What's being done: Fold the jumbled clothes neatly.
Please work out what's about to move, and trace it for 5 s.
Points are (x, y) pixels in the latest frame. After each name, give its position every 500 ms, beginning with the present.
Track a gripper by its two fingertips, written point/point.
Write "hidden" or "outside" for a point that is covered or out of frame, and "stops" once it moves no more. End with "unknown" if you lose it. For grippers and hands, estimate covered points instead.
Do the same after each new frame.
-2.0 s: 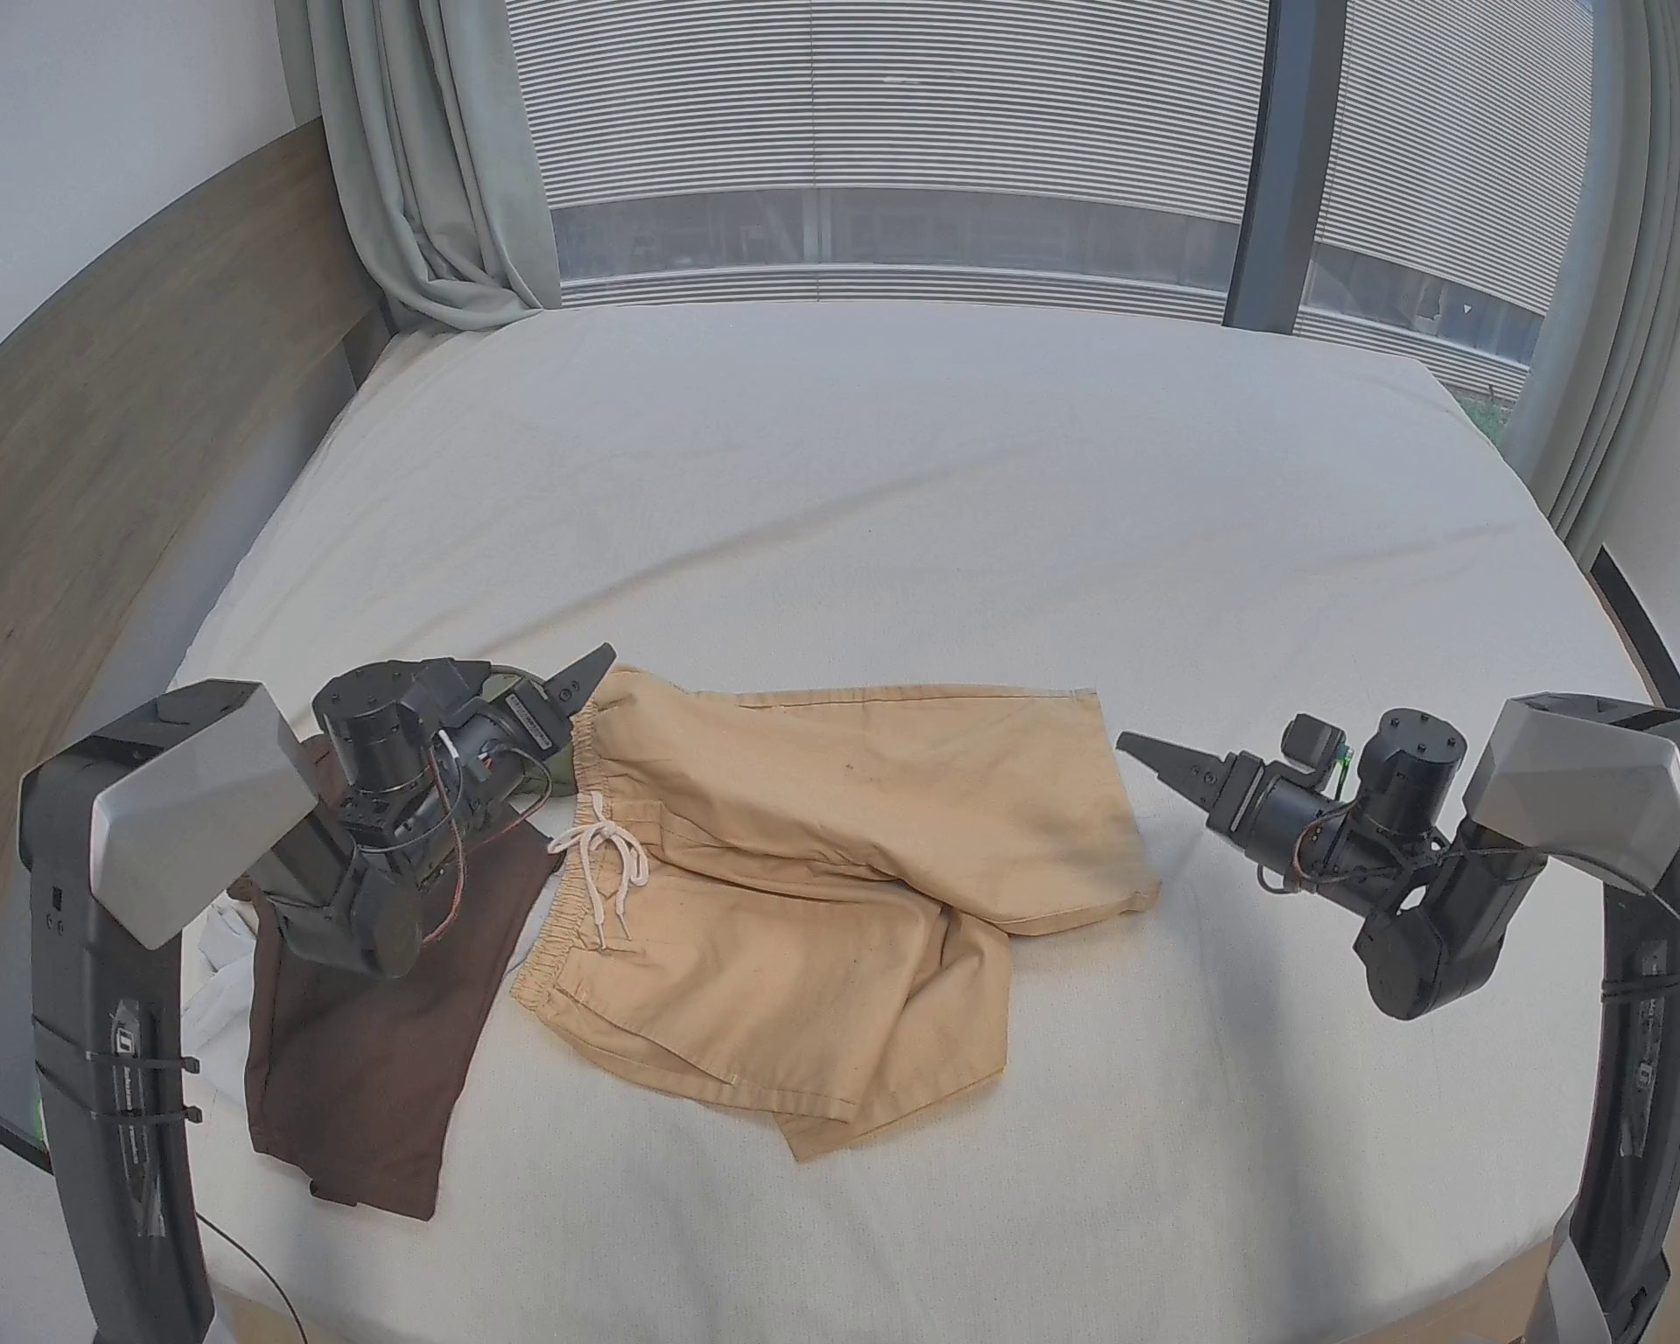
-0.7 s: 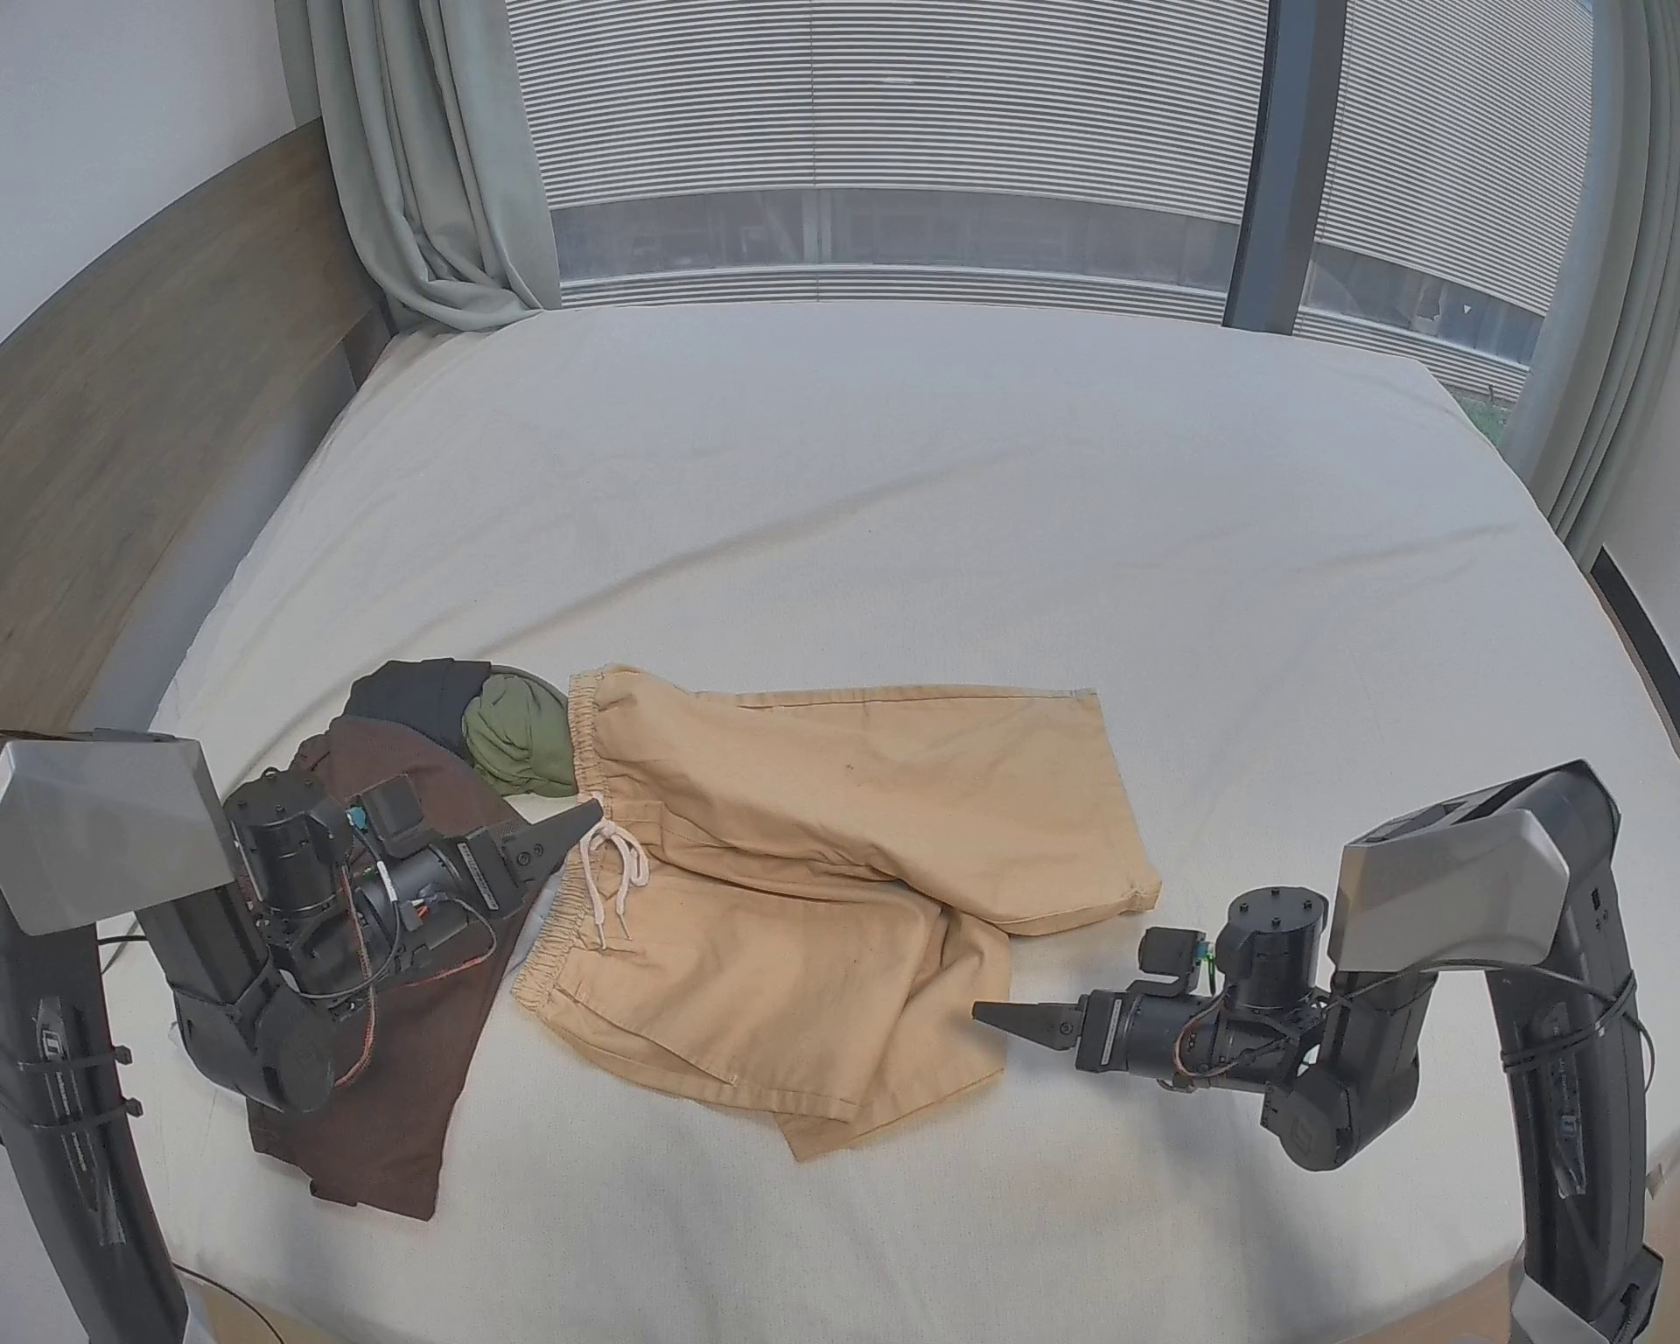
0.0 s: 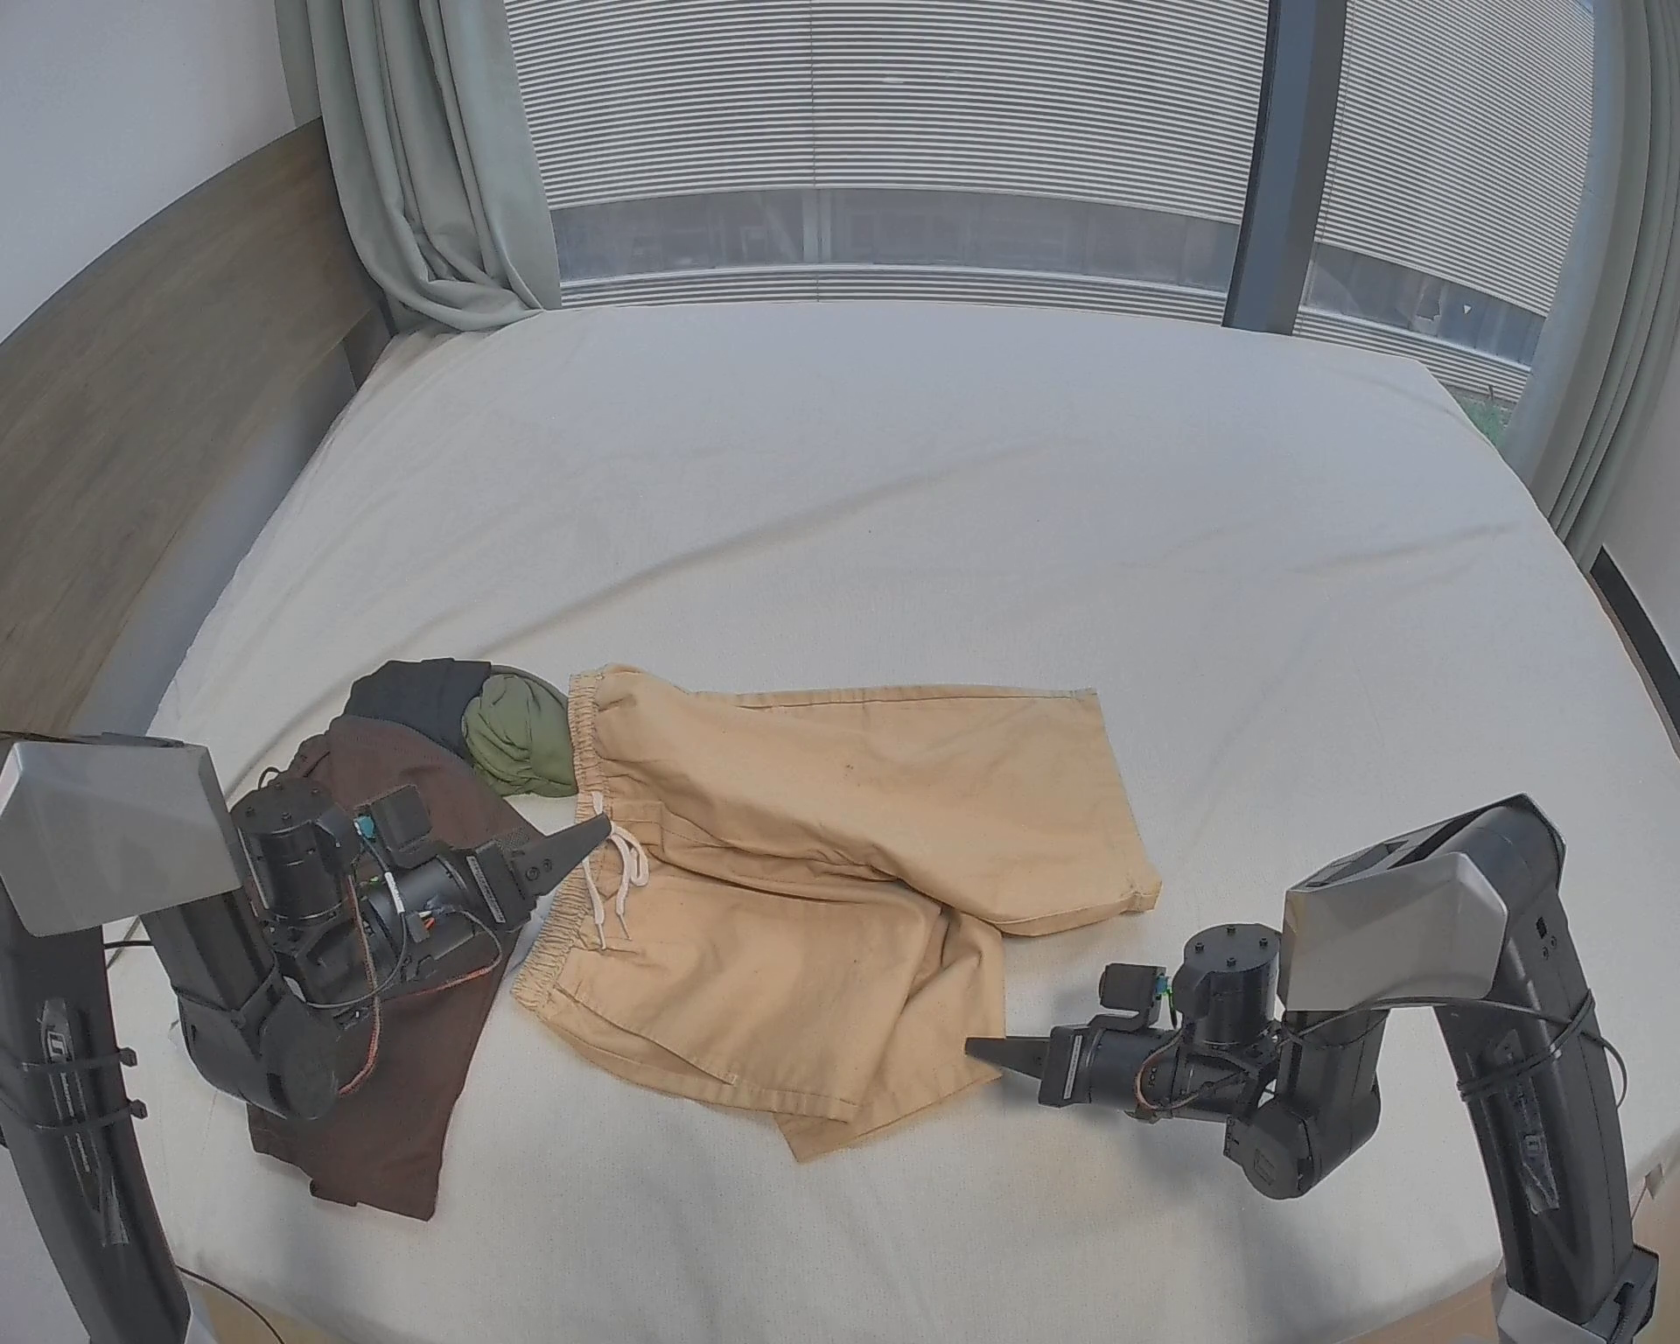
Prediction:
robot's right gripper: (972, 1036)/(986, 1035) (991, 1001)/(995, 1001) (1051, 945)/(1054, 946) (1060, 967)/(1069, 967) (1028, 995)/(1093, 996) (1108, 983)/(1176, 961) (1124, 1024)/(1191, 976) (1081, 1036)/(1147, 980) (1052, 1018)/(1099, 981) (1109, 972)/(1113, 969) (1143, 905)/(1148, 903)

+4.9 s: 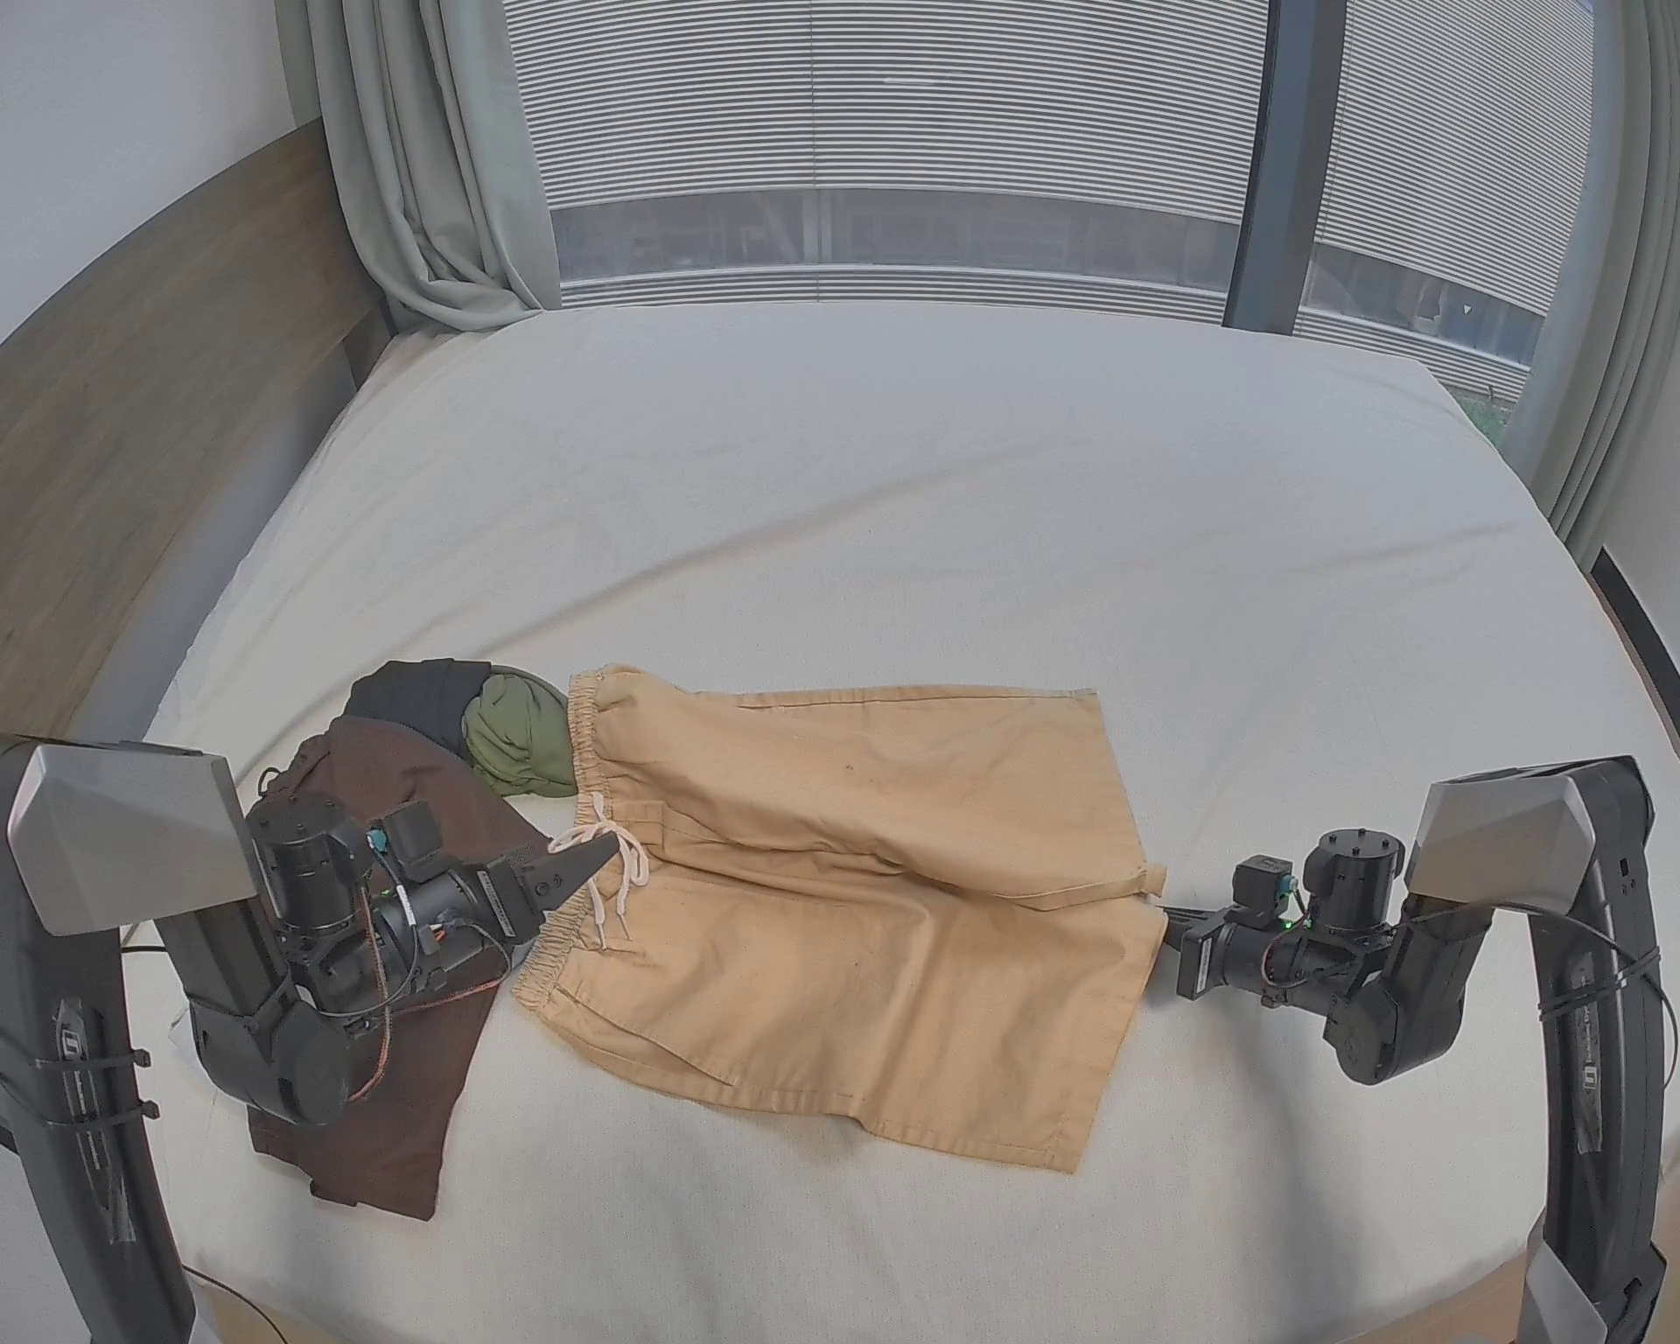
robot's left gripper: (534, 846)/(612, 839) (535, 848)/(612, 841) (530, 861)/(606, 853) (531, 876)/(607, 867) (528, 916)/(604, 904) (507, 966)/(582, 946) (514, 988)/(588, 968) (549, 982)/(555, 980) stops
robot's right gripper: (1143, 912)/(1147, 909) (1124, 902)/(1187, 874) (1208, 845)/(1283, 814) (1113, 926)/(1186, 889) (1052, 987)/(1127, 932) (1052, 982)/(1128, 927) (1052, 976)/(1127, 920) (1060, 1003)/(1136, 948) (1081, 1069)/(1159, 1030) (1029, 1140)/(1110, 1113) (1008, 1163)/(1086, 1138)

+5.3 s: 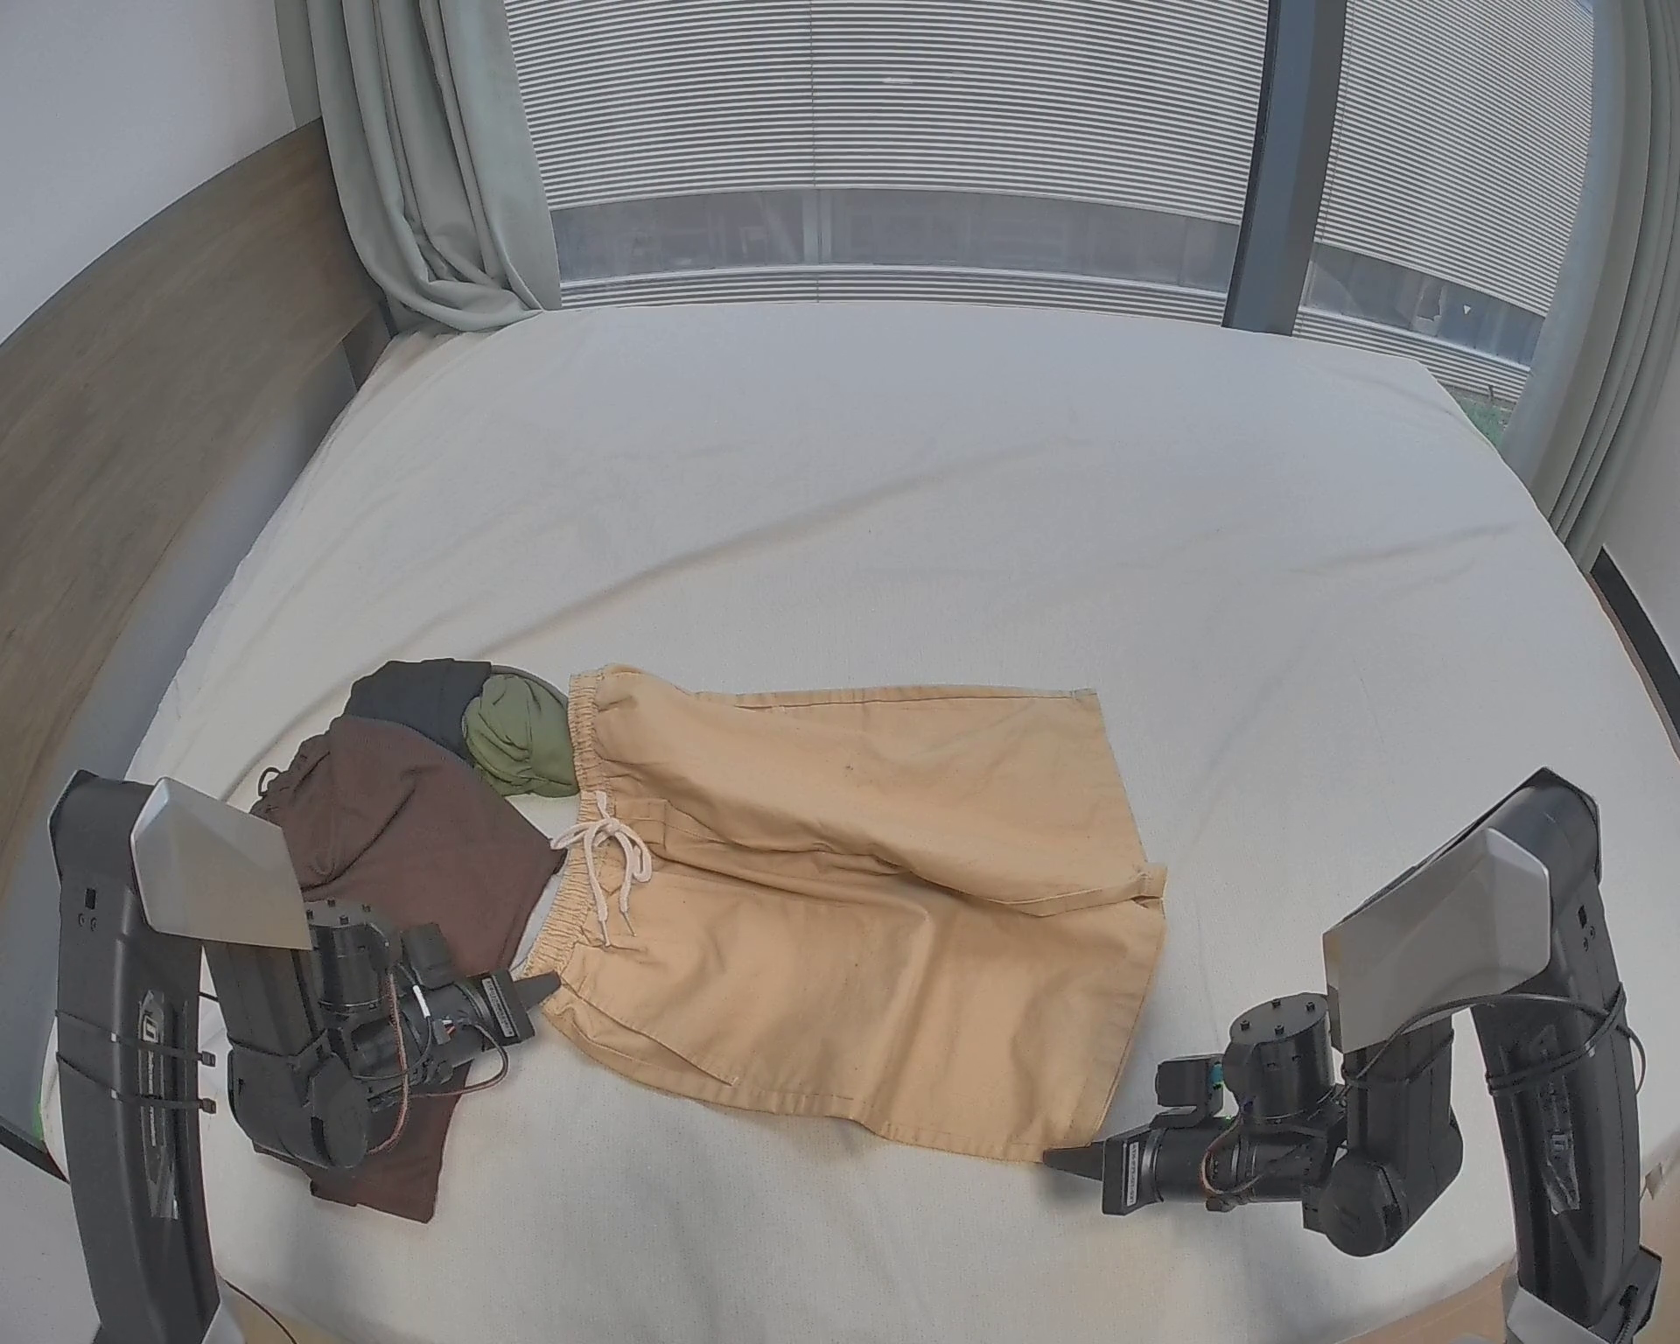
tan drawstring shorts: (856, 900) (864, 908) (861, 942) (865, 959) (866, 961) (866, 961) (866, 961) (866, 961) (866, 963) (872, 983) (872, 984)
robot's left gripper: (550, 977)/(556, 976) (551, 971)/(556, 970) (542, 1071)/(548, 1071) (535, 1120)/(542, 1121) (506, 1108)/(589, 1116) (516, 1106)/(579, 1111) (543, 1108)/(549, 1108) (543, 1107)/(550, 1108) (542, 1111)/(549, 1111) (541, 1162)/(548, 1163) (542, 1149)/(549, 1150)
robot's right gripper: (1048, 1150)/(1056, 1148) (1076, 1162)/(1082, 1161) (1120, 1183)/(1126, 1181) (1143, 1192)/(1148, 1189) (1116, 1194)/(1197, 1162) (1114, 1191)/(1196, 1159) (1106, 1187)/(1187, 1156) (1117, 1190)/(1163, 1174) (1148, 1186)/(1153, 1184) (1161, 1197)/(1166, 1195) (1166, 1183)/(1170, 1181)

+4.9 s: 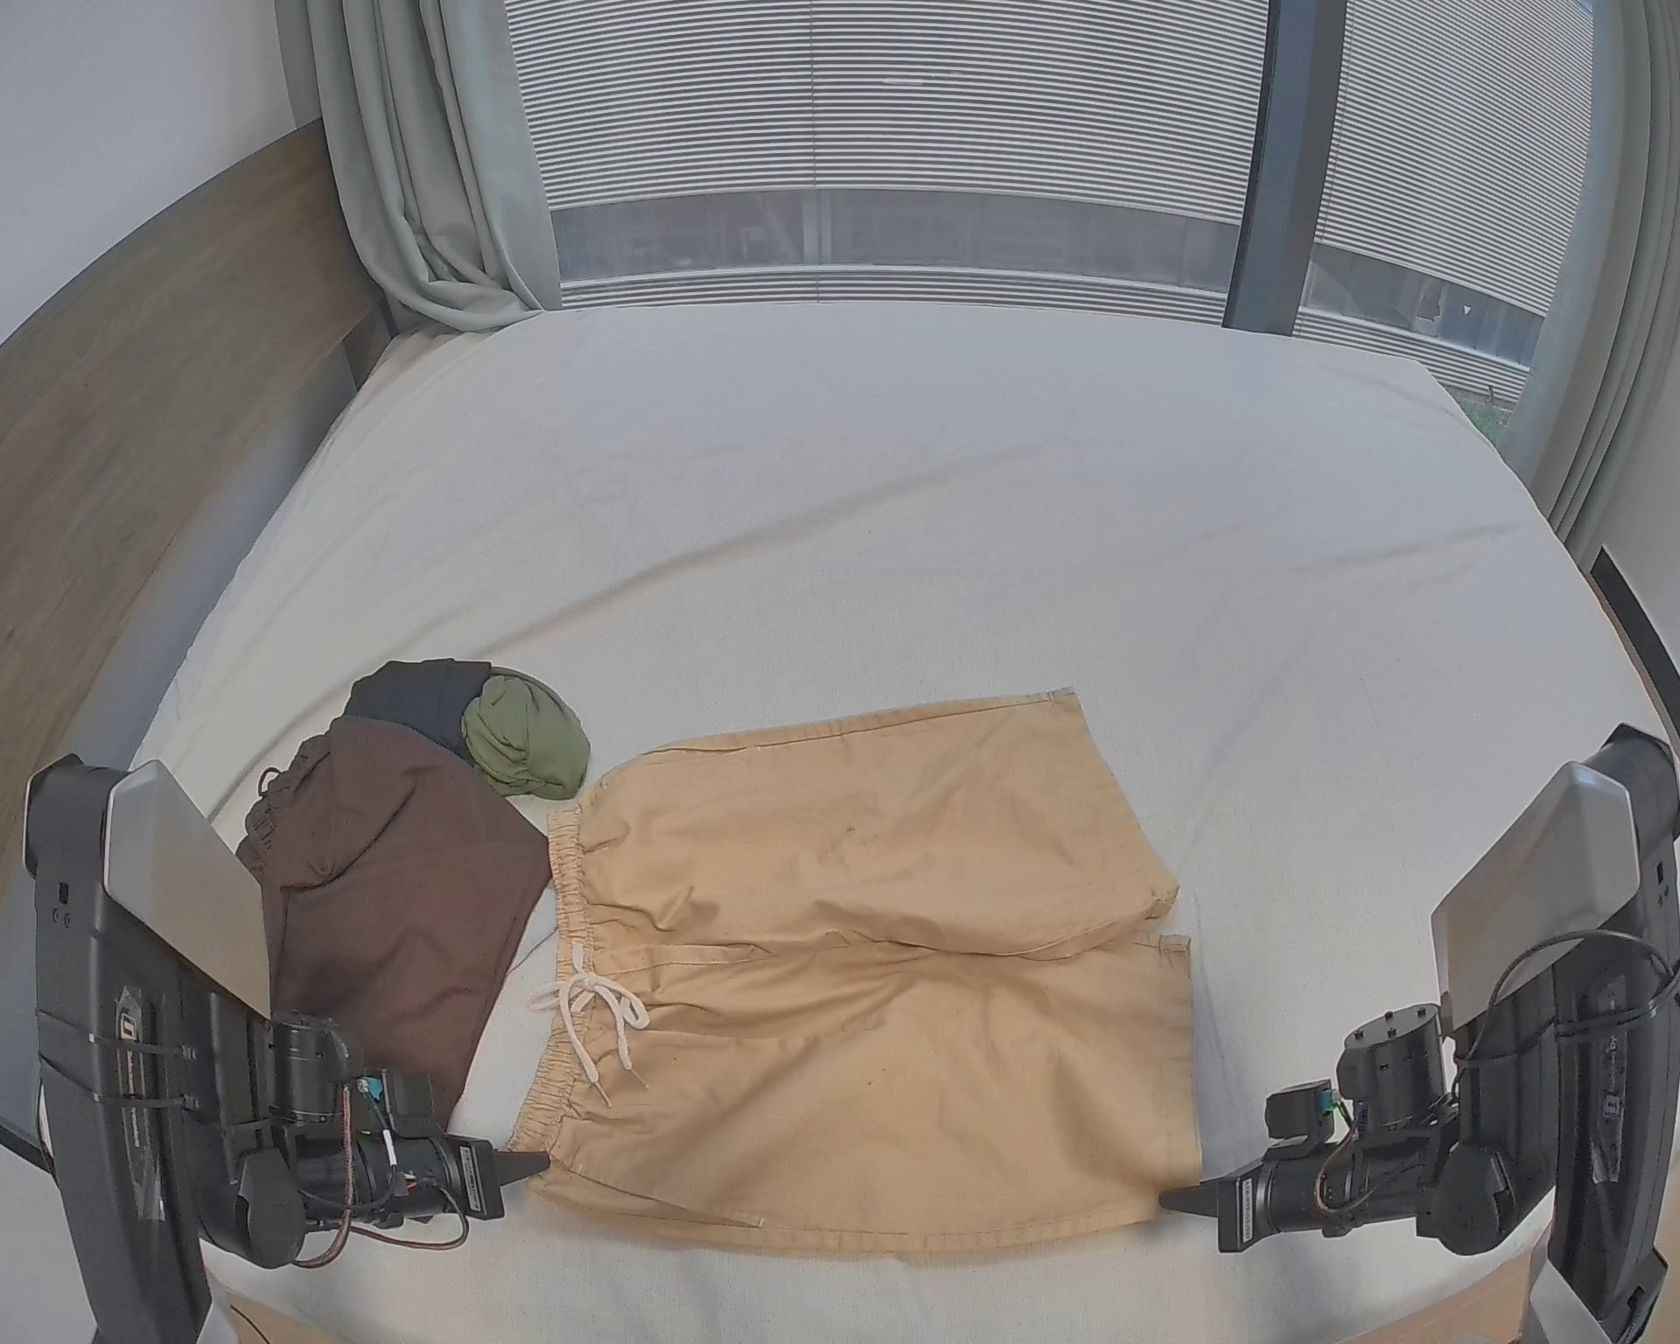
tan drawstring shorts: (872, 987) (874, 974) (869, 947) (863, 919) (863, 891) (875, 868) (883, 849) (885, 839) stops
robot's left gripper: (537, 1159)/(544, 1160) (560, 1106)/(567, 1105) (566, 1050)/(572, 1049) (558, 1000)/(564, 997) (560, 962)/(565, 959) (552, 907)/(557, 903) (542, 872)/(547, 867) (536, 849)/(541, 843) (535, 845)/(540, 839) (540, 824)/(544, 819) (548, 810)/(552, 804)
robot's right gripper: (1166, 1194)/(1171, 1192) (1167, 1139)/(1172, 1136) (1175, 1068)/(1179, 1066) (1177, 985)/(1181, 983) (1179, 905)/(1183, 905) (1184, 835)/(1188, 836) (1187, 747)/(1191, 748) (1184, 690)/(1188, 691) (1181, 658)/(1185, 660) (1165, 668)/(1169, 670) (1128, 658)/(1131, 660)

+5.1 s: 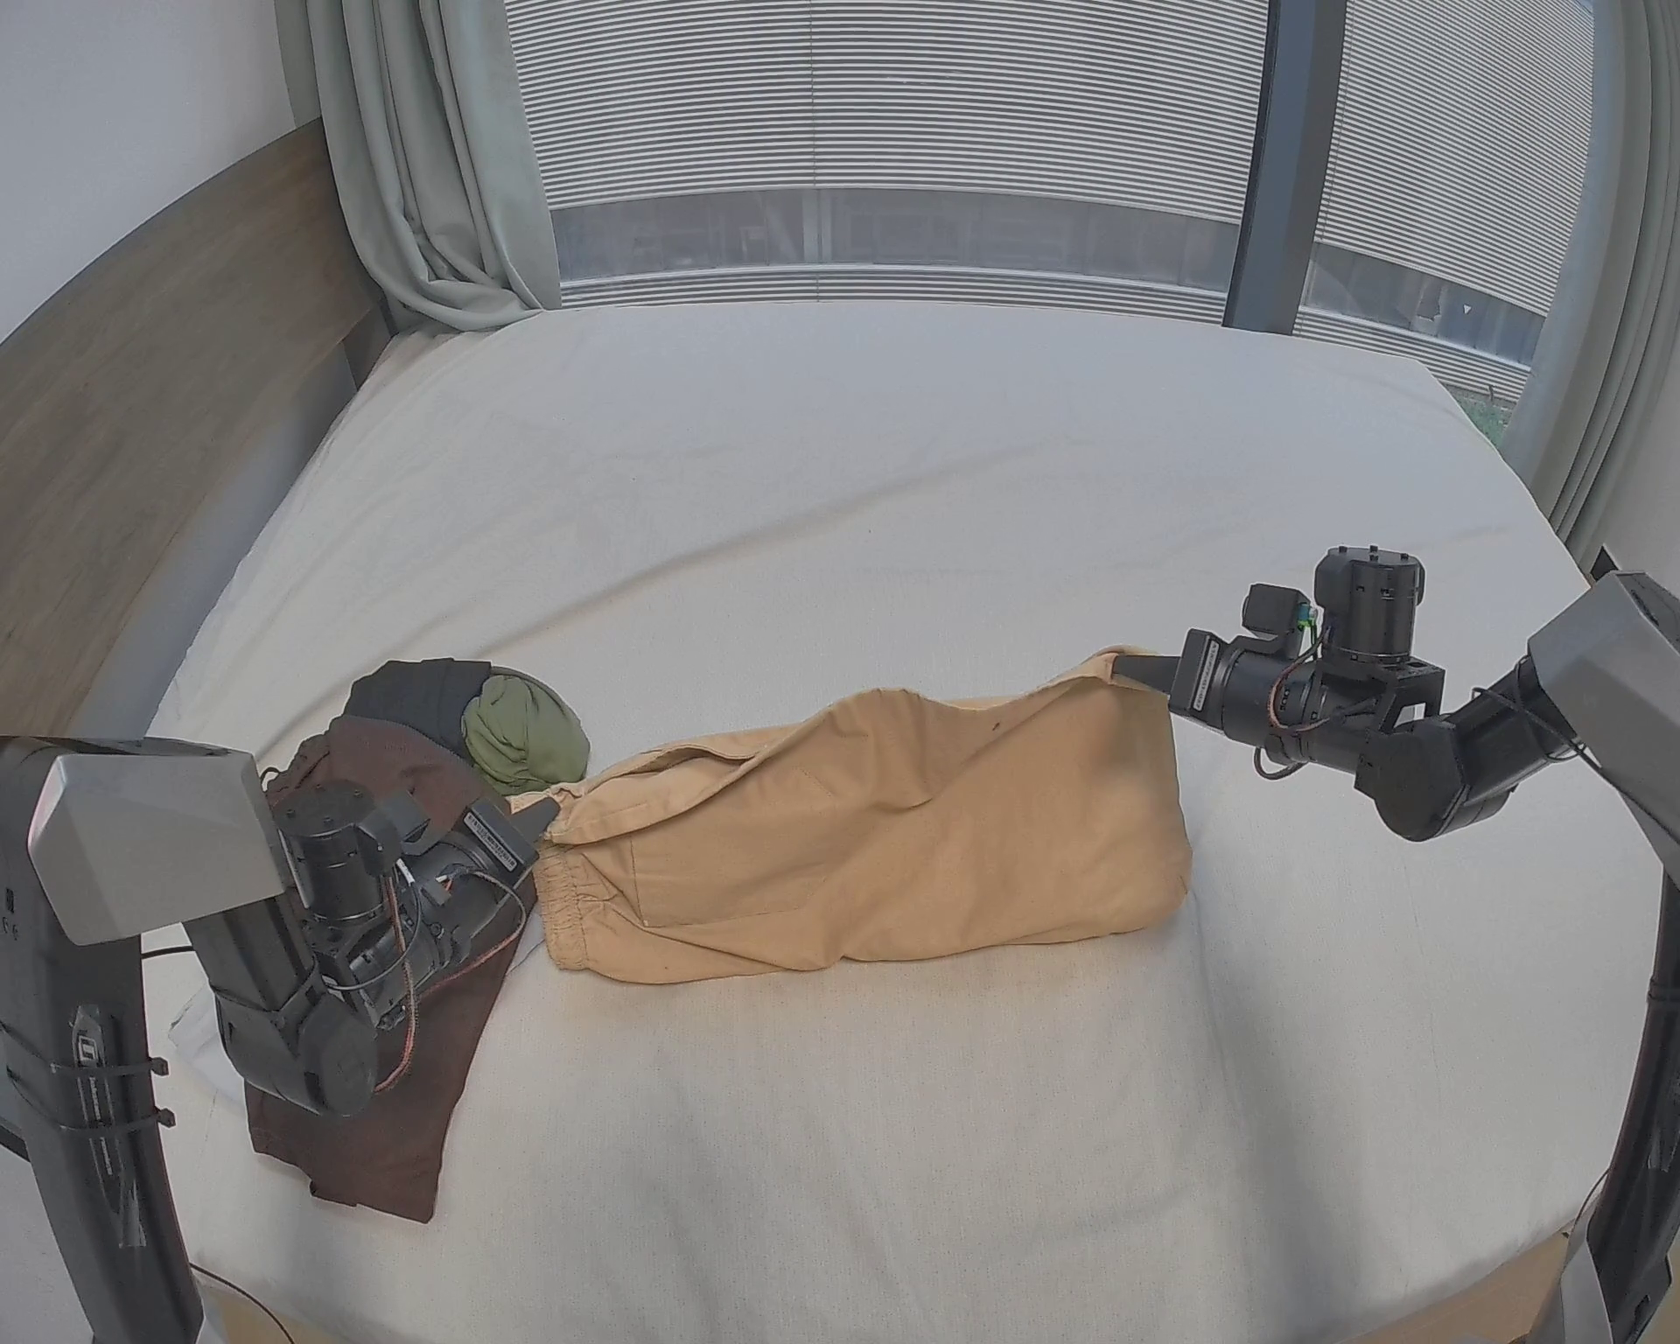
robot's left gripper: (547, 809)/(551, 803) (547, 803)/(551, 798) (540, 797)/(545, 792) (534, 805)/(548, 788) (505, 815)/(557, 749) (506, 814)/(562, 750) (495, 833)/(573, 799) (496, 856)/(579, 832) stops
robot's right gripper: (1120, 660)/(1125, 661) (1104, 656)/(1108, 658) (1095, 663)/(1099, 664) (1087, 667)/(1096, 670) (1067, 655)/(1135, 681) (1121, 709)/(1180, 744) (1138, 761)/(1193, 792) (1127, 841)/(1189, 868) (1109, 880)/(1174, 902) (1091, 901)/(1157, 922) (1069, 885)/(1138, 911)

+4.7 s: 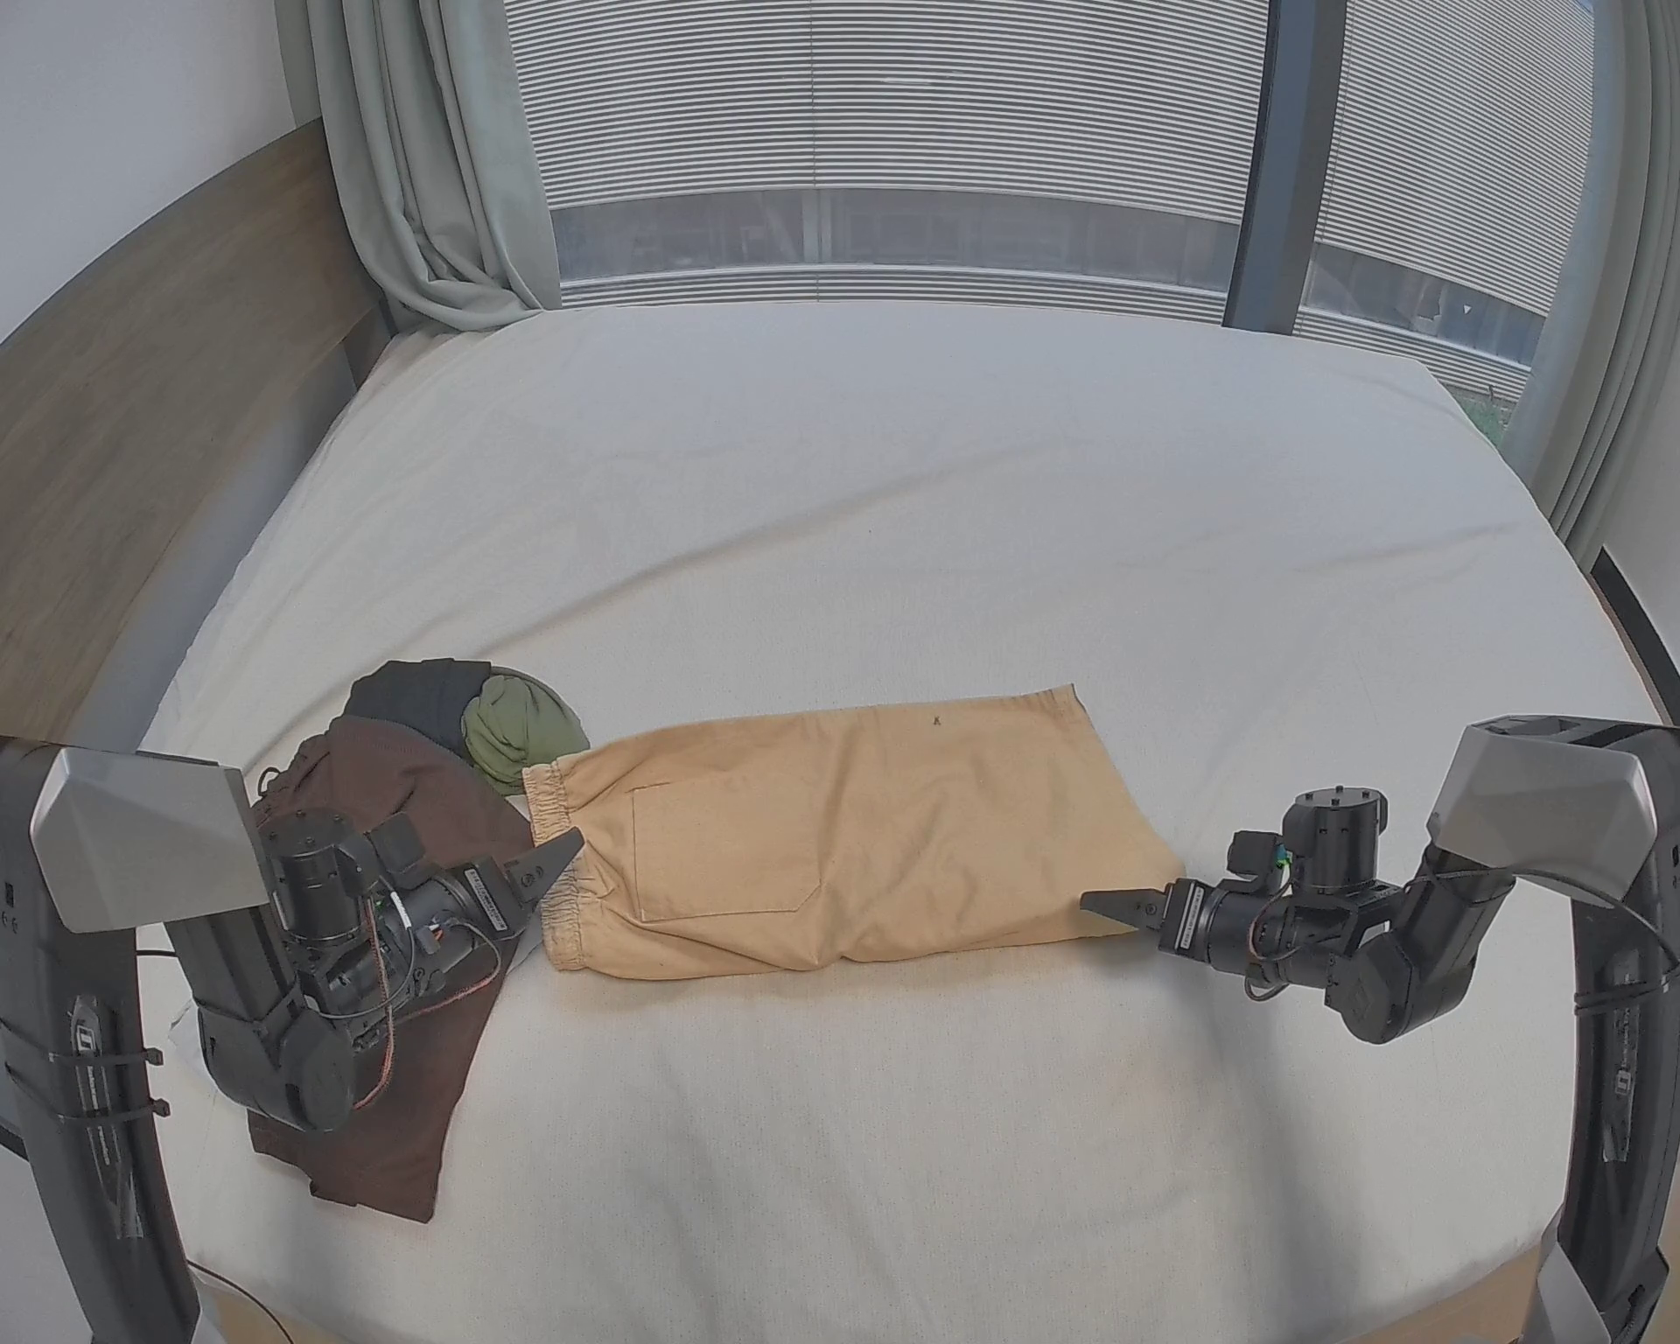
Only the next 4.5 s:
tan drawstring shorts: (850, 837) (850, 837) (850, 837) (853, 840) (867, 857) (900, 892) (938, 935) (958, 956) stops
robot's left gripper: (494, 859)/(576, 835) (494, 861)/(577, 837) (496, 863)/(577, 839) (496, 865)/(578, 840) (499, 868)/(580, 844) (503, 869)/(584, 845) (533, 886)/(607, 871) (549, 915)/(622, 912) (573, 954)/(647, 952) (579, 971)/(654, 970)
robot's right gripper: (1088, 895)/(1156, 917) (1052, 868)/(1118, 898) (998, 878)/(1063, 915) (1005, 889)/(1038, 907) (1041, 916)/(1045, 918) (1082, 961)/(1086, 962) (1135, 1029)/(1139, 1029) (1108, 1053)/(1191, 1053) (1106, 1200)/(1192, 1141) (1095, 1142)/(1179, 1079)

